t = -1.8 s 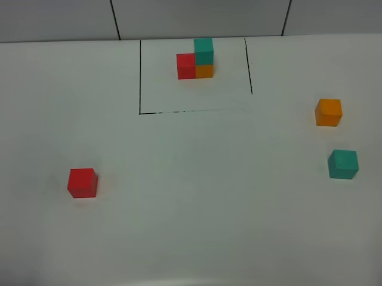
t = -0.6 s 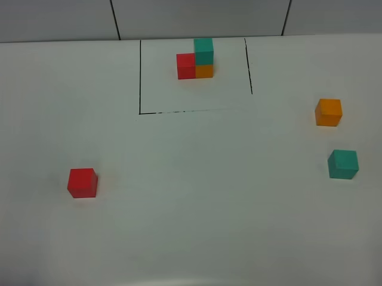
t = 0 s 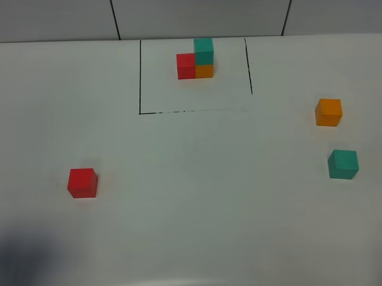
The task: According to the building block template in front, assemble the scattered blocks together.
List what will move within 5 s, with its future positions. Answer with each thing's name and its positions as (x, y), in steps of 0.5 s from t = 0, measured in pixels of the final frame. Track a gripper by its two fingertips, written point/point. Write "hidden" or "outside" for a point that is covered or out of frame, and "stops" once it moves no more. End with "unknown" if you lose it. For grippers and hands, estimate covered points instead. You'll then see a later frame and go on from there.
red block: (82, 183) (82, 183) (82, 183) (82, 183) (84, 181) (112, 169) (153, 152) (194, 136) hidden hidden hidden
left gripper: outside (12, 183)/(68, 184) (34, 181)/(87, 181) (55, 187)/(104, 187) (68, 188)/(101, 191) (102, 174)/(122, 182) (147, 155)/(159, 169) (193, 136)/(196, 156) (209, 131)/(209, 155) (208, 135)/(208, 161) (208, 139)/(207, 167)

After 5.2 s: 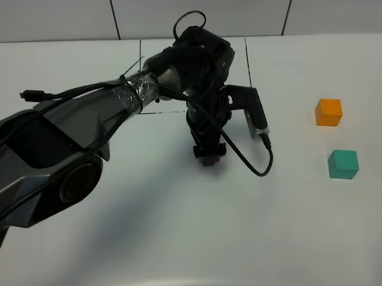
left gripper: (209, 136)/(209, 164) (203, 92)/(209, 114) (86, 29)/(132, 53) (24, 34)/(49, 49) (0, 71)/(0, 76) outside outside outside outside outside outside

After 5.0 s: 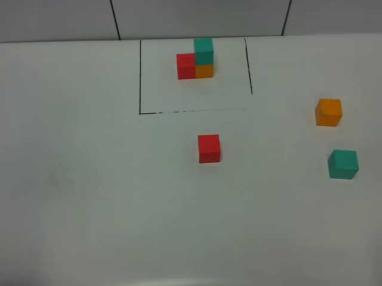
orange block: (328, 113) (328, 113) (328, 113) (328, 113) (328, 113) (328, 113) (328, 113) (324, 116) (285, 126) (259, 141) (242, 144)
right gripper: outside outside outside outside (325, 114)/(376, 108) (308, 111)/(362, 104) (301, 115)/(348, 109) (311, 117)/(338, 112) (273, 133)/(290, 119) (257, 152)/(258, 133) (240, 155)/(242, 136)

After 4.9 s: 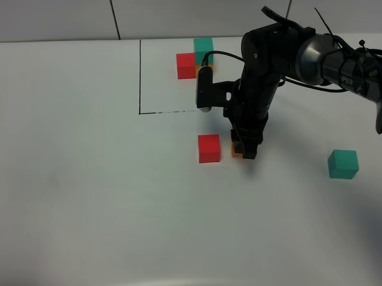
orange block: (242, 144) (237, 148) (231, 148) stops
teal block: (343, 164) (343, 164) (343, 164) (343, 164) (343, 164) (343, 164) (343, 164) (343, 164) (344, 164) (318, 150) (260, 138)
right gripper: (241, 154)/(242, 135) (236, 160)/(237, 140) (230, 159)/(232, 139) (228, 160)/(231, 140) (232, 156)/(235, 133) (241, 147)/(244, 119) (276, 152)/(300, 133) (322, 162)/(373, 158) (332, 168)/(371, 165) (311, 162)/(330, 150) (264, 151)/(267, 132)

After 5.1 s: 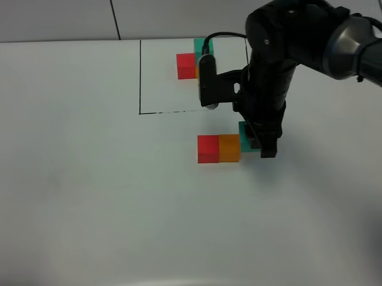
teal block: (251, 136) (231, 138) (227, 136) (229, 138) (230, 139) (228, 136) (232, 135) stops
right gripper: (257, 149)/(257, 129) (237, 149)/(237, 129) (232, 147)/(232, 127) (233, 148)/(234, 129) (235, 150)/(235, 130) (232, 147)/(233, 127) (235, 147)/(236, 127) (235, 148)/(236, 129) (235, 150)/(236, 127) (246, 143)/(248, 116) (279, 136)/(295, 111)

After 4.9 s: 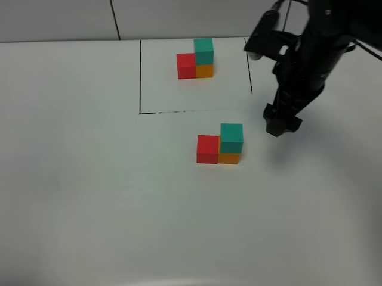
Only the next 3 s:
right gripper: (273, 135)/(288, 108) (310, 146)/(334, 127) (319, 110)/(355, 94) outside outside outside outside

